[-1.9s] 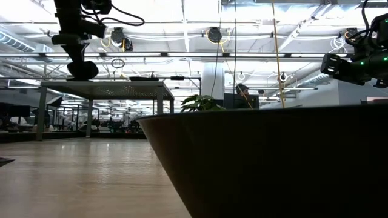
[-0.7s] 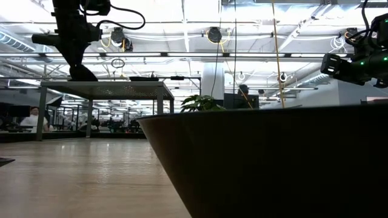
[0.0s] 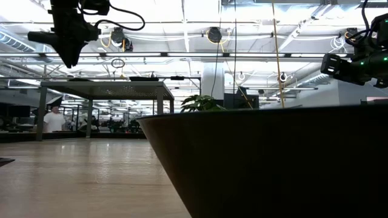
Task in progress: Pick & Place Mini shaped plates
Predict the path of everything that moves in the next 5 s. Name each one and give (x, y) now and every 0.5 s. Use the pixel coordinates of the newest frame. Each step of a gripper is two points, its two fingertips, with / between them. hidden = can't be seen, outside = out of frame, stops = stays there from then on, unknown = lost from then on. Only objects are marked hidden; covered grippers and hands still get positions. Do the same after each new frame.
robot's left gripper: (75, 68)/(71, 69) (114, 58)/(114, 58) (136, 57)/(138, 55) (168, 43)/(172, 36) (146, 13)/(152, 1) outside outside outside outside outside outside

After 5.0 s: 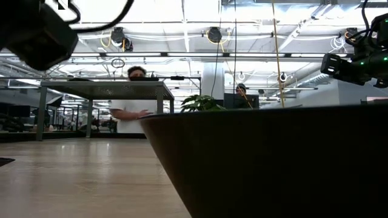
angular black mini plate: (3, 162) (10, 170) (6, 170) (94, 100) (149, 58) (149, 60) (125, 57) (109, 61) (110, 67) (113, 73) (114, 77)
robot's left gripper: outside outside outside (94, 82)/(95, 81) (144, 52)/(145, 51) (144, 61)/(144, 61) (119, 52)/(119, 52) (100, 55)/(101, 55) (102, 69)/(102, 69) (107, 72)/(108, 72) (108, 74)/(109, 73)

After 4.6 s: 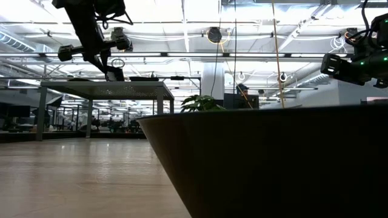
small black shaped plate: hidden hidden hidden hidden hidden hidden hidden hidden (10, 119) (105, 52) (134, 39)
robot's left gripper: (107, 72)/(108, 72) (109, 74)/(109, 74) (106, 75)/(112, 73) (106, 65)/(115, 62) (107, 49)/(115, 37) (12, 86)/(29, 81) outside outside outside (129, 27)/(129, 27) (161, 28)/(162, 28)

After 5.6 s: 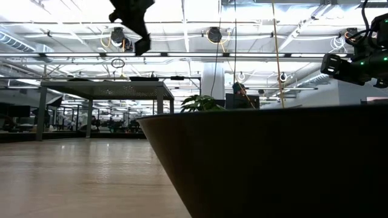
small black shaped plate: (142, 46) (123, 60) (111, 72) (109, 79) stops
robot's left gripper: (148, 38)/(148, 38) (122, 53)/(122, 53) (118, 70)/(119, 70) (117, 74)/(118, 75) (128, 57)/(132, 59) (156, 36)/(161, 33) (170, 12)/(177, 1) outside outside outside outside
robot's right gripper: (331, 75)/(337, 77) (331, 75)/(337, 77) (331, 75)/(337, 77) (331, 75)/(337, 77) (331, 75)/(337, 77) (331, 75)/(337, 77) (331, 75)/(337, 77) (331, 75)/(337, 77) (316, 73)/(319, 77) (301, 67)/(301, 74) (307, 23)/(304, 31)

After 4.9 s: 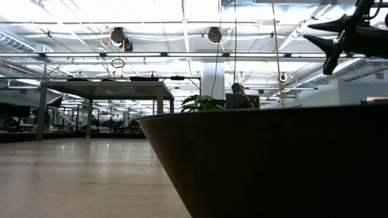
robot's right gripper: (307, 27)/(304, 35) (308, 9)/(305, 17) outside outside outside (269, 56)/(270, 60) (266, 86)/(261, 87) (271, 108)/(261, 107) (257, 118)/(249, 114) (264, 135)/(255, 131) (247, 145)/(242, 140)

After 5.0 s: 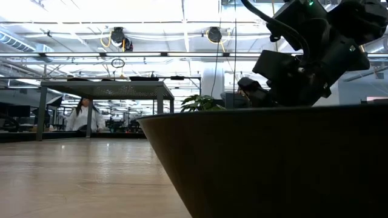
bowl-shaped black mini plate: hidden (219, 115) (179, 122) (129, 130) (127, 142) (127, 142) (127, 142) (127, 142) (125, 137) (134, 60) (102, 54)
robot's left gripper: outside outside outside outside outside (110, 16)/outside (110, 85)/(84, 85) (123, 141)/(99, 150) (103, 146)/(102, 147) (125, 58)/(125, 58) (109, 53)/(109, 53)
robot's right gripper: (247, 145)/(242, 140) (238, 123)/(238, 123) (172, 91)/(172, 91) (133, 117)/(133, 117) (142, 79)/(144, 81) (203, 10)/(205, 10) outside outside (271, 10)/(271, 15) (271, 14)/(271, 18) (263, 3)/(264, 8)

